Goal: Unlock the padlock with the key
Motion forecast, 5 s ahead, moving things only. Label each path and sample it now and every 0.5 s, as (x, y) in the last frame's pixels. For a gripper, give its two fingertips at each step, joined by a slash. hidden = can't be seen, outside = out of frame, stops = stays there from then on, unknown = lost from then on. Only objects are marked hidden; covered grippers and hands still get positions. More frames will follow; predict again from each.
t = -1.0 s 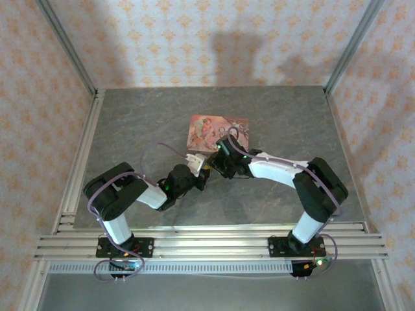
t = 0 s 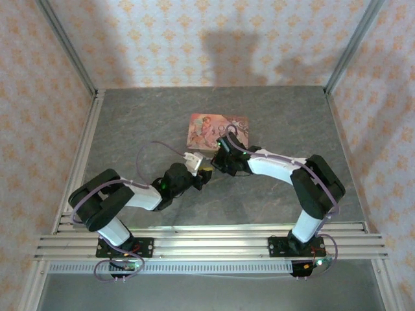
pink illustrated box: (218, 134) (220, 132) (222, 129) (224, 127) (226, 124) stops
small blue padlock: hidden hidden (228, 151) (231, 148) (233, 144) hidden hidden hidden hidden (174, 145) (174, 145)
small metal key: hidden hidden (222, 158) (225, 155) (229, 150) hidden hidden hidden hidden (171, 153) (171, 153)
robot's left gripper: (205, 164)/(211, 168) (195, 165)/(202, 168) (188, 165)/(196, 167) (186, 164)/(194, 166) (182, 163)/(190, 165) (175, 164)/(185, 167) (136, 148)/(161, 146) (125, 154)/(150, 151) (124, 157)/(149, 152) (120, 147)/(146, 145) (122, 142)/(147, 141)
robot's right gripper: (216, 164)/(216, 165) (229, 158)/(229, 158) (227, 155)/(227, 155) (231, 146)/(231, 146) (234, 145)/(234, 145) (240, 139)/(240, 139) (223, 147)/(223, 147) (168, 151)/(169, 151) (166, 145)/(172, 144) (176, 126)/(194, 123) (254, 135)/(279, 136)

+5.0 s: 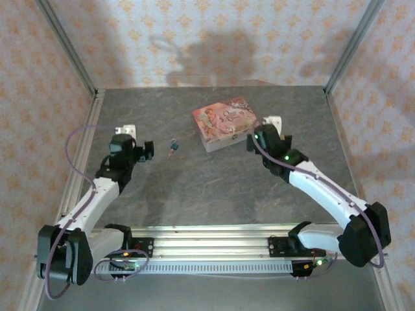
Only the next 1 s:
robot's right gripper: (255, 136)/(280, 137) (283, 146)/(306, 153) (282, 146)/(304, 152)

